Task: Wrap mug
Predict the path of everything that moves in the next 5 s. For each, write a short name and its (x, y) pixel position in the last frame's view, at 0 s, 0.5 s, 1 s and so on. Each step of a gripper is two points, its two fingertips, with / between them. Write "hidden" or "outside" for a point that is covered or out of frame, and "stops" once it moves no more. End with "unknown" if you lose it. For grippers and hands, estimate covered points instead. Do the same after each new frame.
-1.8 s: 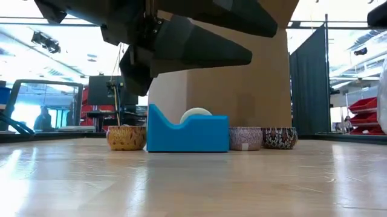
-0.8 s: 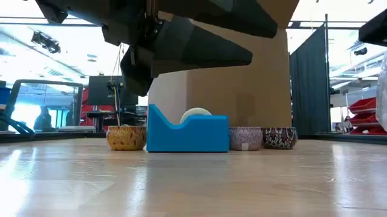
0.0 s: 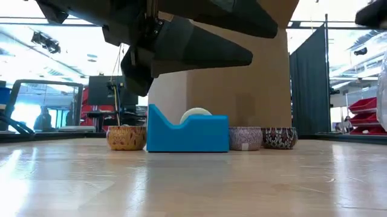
bubble-wrapped mug: (383, 96) hidden hidden hidden hidden hidden hidden (380, 100) (376, 101) (379, 100) (381, 99)
left gripper: (276, 31)/(252, 58) (276, 31)/(252, 58) (276, 33)/(252, 57) (277, 36)/(253, 57) outside (279, 77)/(258, 86) (265, 119)/(251, 122) (259, 145)/(250, 143) (261, 142)/(252, 140) (262, 141)/(254, 139) (263, 140)/(255, 138)

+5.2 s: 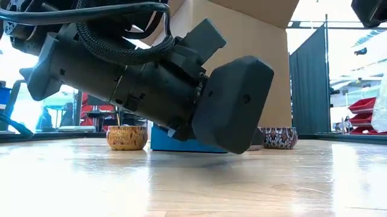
bubble-wrapped mug: (382, 99) (379, 99) (368, 93) (367, 93) hidden hidden hidden hidden hidden hidden hidden
left gripper: (263, 139)/(256, 137) (264, 139)/(256, 137) (265, 141)/(258, 139) (265, 141)/(258, 140) (264, 143)/(257, 141) (262, 146)/(255, 143) (261, 148)/(253, 146) (261, 147)/(254, 144) (263, 144)/(256, 141) stops

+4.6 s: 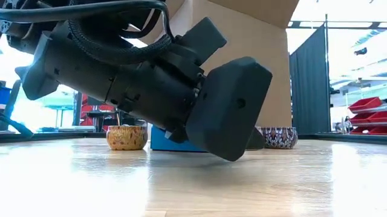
cardboard box: (218, 74) (219, 74) (220, 74) (221, 73) (221, 73) (222, 73) (223, 73) (223, 73) (223, 73) (223, 72) (226, 70)
lilac patterned tin: (245, 139) (248, 139) (252, 139) (259, 139) (267, 140) (272, 140) stops
dark patterned tin: (279, 138) (280, 138) (280, 138) (284, 138) (289, 138) (293, 138) (294, 138) (294, 138) (294, 138) (296, 138) (301, 139)
left gripper: (264, 143)/(257, 140) (264, 143)/(257, 140) (264, 142)/(258, 140) (269, 124)/(262, 123) (274, 101)/(268, 101) (277, 88)/(271, 88) (276, 88)/(270, 89) (274, 89)/(266, 90) (270, 92)/(257, 93) (261, 95)/(245, 95) outside

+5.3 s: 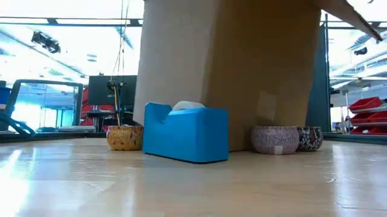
cardboard box: (229, 68) (230, 71) (232, 75) (233, 75) (233, 75) (233, 75) (233, 75) (233, 75) (233, 74) (233, 73) (233, 69)
lilac patterned tin: (276, 140) (275, 140) (275, 140) (275, 140) (275, 140) (275, 140) (275, 140) (275, 140) (278, 140) (281, 140) (284, 140)
left gripper: outside outside outside outside outside outside outside (158, 55)/(152, 58) (158, 60)/(152, 63) (157, 66)/(151, 69) (156, 71)/(150, 74)
right gripper: outside outside (215, 22)/(219, 30) (226, 9)/(228, 15) outside outside outside (239, 14)/(242, 24) (236, 13)/(239, 23) (232, 13)/(235, 22) (230, 7)/(233, 16)

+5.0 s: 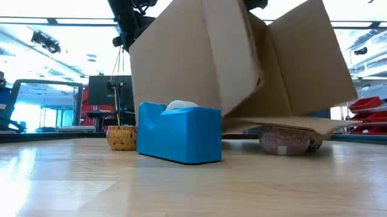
cardboard box: (233, 69) (233, 54) (216, 71) (222, 72) stops
dark patterned tin: (303, 139) (303, 139) (311, 139) (344, 139) stops
left gripper: (156, 71)/(150, 74) (160, 78)/(154, 81) (152, 104)/(146, 106) (127, 85)/(121, 88) (120, 41)/(117, 47) (123, 36)/(122, 45) (122, 29)/(124, 39) (118, 37)/(118, 46) (116, 44)/(116, 50) (115, 52)/(115, 54) (115, 65)/(114, 68)
right gripper: (230, 7)/(233, 16) outside outside outside outside (358, 1)/(360, 4) (333, 13)/(335, 16) (312, 36)/(309, 44) (304, 52)/(302, 58) (300, 65)/(300, 68) (299, 65)/(300, 68)

